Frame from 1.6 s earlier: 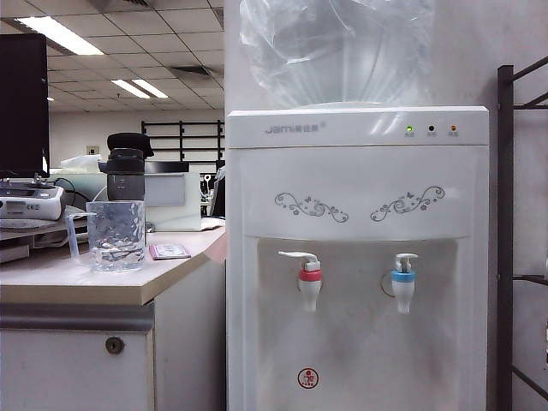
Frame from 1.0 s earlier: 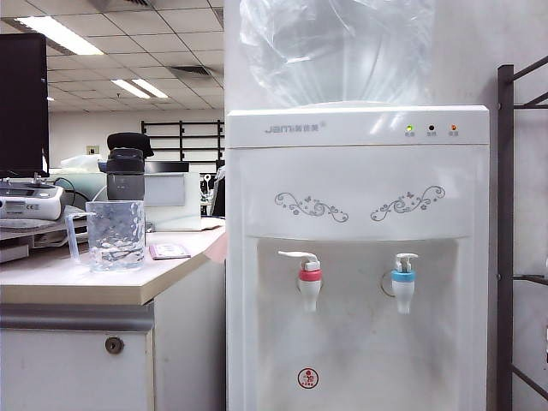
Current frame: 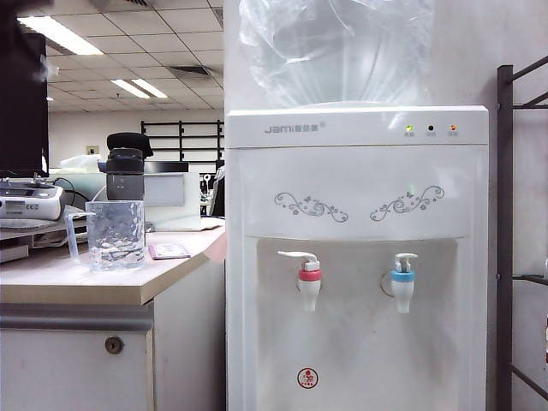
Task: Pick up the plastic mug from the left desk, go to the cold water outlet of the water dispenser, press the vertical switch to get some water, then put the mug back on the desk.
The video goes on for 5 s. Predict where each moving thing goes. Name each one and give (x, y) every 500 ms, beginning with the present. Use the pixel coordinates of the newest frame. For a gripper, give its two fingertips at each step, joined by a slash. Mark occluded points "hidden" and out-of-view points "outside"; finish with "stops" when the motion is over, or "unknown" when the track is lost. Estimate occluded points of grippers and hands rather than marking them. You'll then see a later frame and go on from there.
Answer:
clear plastic mug: (111, 236) (111, 236) (111, 236) (111, 236) (117, 236) (120, 236) (112, 236) (106, 236) (99, 236) (95, 236) (104, 217)
robot's left gripper: (52, 68)/(55, 67) (27, 194)/(94, 189) (21, 235)/(89, 232) (21, 242)/(88, 241) (33, 243)/(97, 242) (31, 239)/(94, 240) (27, 242)/(89, 242) (33, 247)/(83, 247) (61, 245)/(71, 245) (66, 240)/(69, 240) (68, 215)/(71, 215)

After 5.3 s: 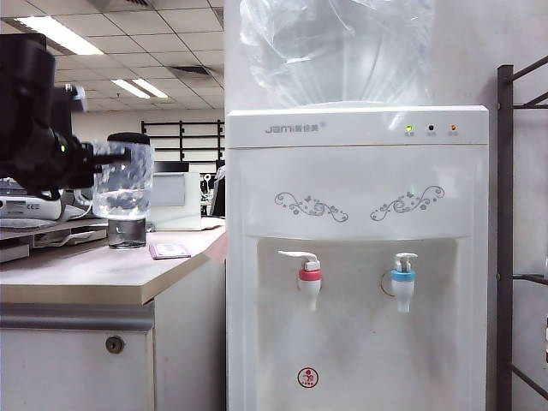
clear plastic mug: (120, 180) (177, 156) (270, 164) (281, 239) (304, 269) (328, 292) (355, 311) (380, 327) (384, 336) (390, 341) (394, 343)
robot's left gripper: (94, 180)/(96, 180) (154, 160)/(157, 159) (247, 168)/(250, 167) (254, 240)/(257, 240) (277, 261)/(280, 261) (296, 283)/(299, 283) (329, 297)/(332, 298) (347, 315)/(350, 315) (348, 320)/(352, 320) (354, 325)/(357, 325) (356, 343)/(359, 343)

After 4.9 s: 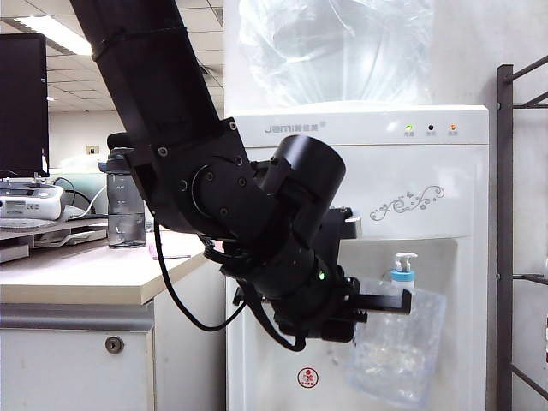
clear plastic mug: (394, 342) (393, 344) (393, 345) (397, 346) (406, 341) (411, 338) (410, 340) (418, 334) (424, 328) (421, 315) (414, 315)
robot's left gripper: (358, 334)/(362, 334) (353, 347)/(356, 347) (355, 346)/(358, 346) (358, 346)/(361, 346) (362, 343)/(365, 343) (367, 339)/(370, 339) (367, 339)/(371, 339) (372, 337)/(375, 337) (377, 330)/(380, 330) (375, 315)/(379, 315) (369, 316)/(372, 315)

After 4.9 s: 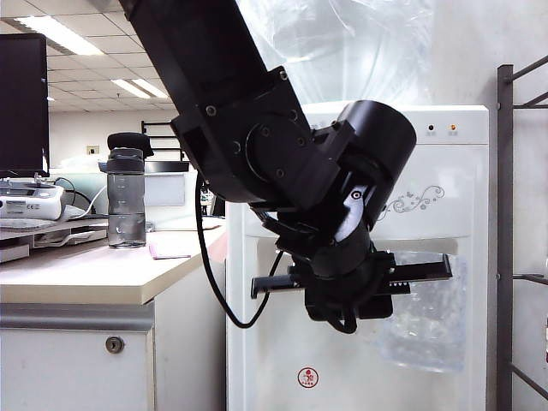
clear plastic mug: (419, 310) (401, 330) (396, 344) (402, 350) (395, 358) (401, 358) (419, 357) (417, 359) (409, 361) (406, 359) (419, 346)
robot's left gripper: (372, 311)/(375, 311) (349, 334)/(352, 334) (350, 339)/(353, 339) (355, 346)/(358, 346) (349, 356)/(352, 356) (355, 354)/(358, 355) (370, 360)/(373, 360) (361, 364)/(365, 364) (346, 375)/(349, 374) (353, 366)/(356, 366) (364, 354)/(367, 354)

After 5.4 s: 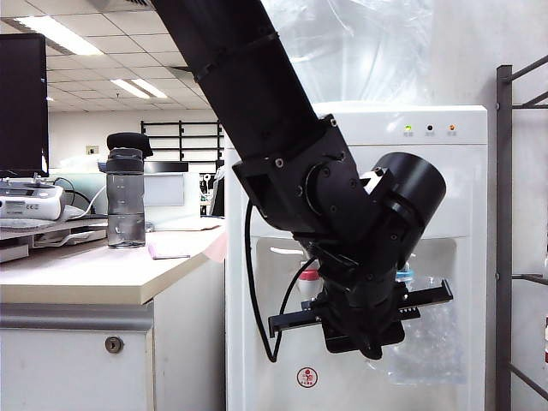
robot's right gripper: outside outside (474, 109)/(475, 110) (437, 171)/(438, 172) (422, 211)/(423, 212) (412, 223)/(413, 224) (404, 232)/(405, 233) (407, 230)/(408, 231) (411, 206)/(411, 207) (412, 210)/(414, 210) (421, 216)/(421, 215)

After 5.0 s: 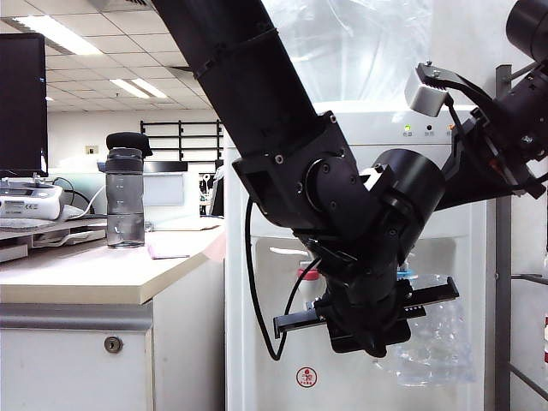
robot's right gripper: (421, 216)/(420, 215) (414, 209)/(414, 207) (407, 216)/(407, 214) (389, 231)/(389, 229) (380, 230)/(380, 229) (382, 234)/(382, 232) (410, 222)/(411, 221) (428, 245)/(428, 244) (429, 248)/(431, 248) (454, 261)/(457, 261) (455, 241)/(456, 241)

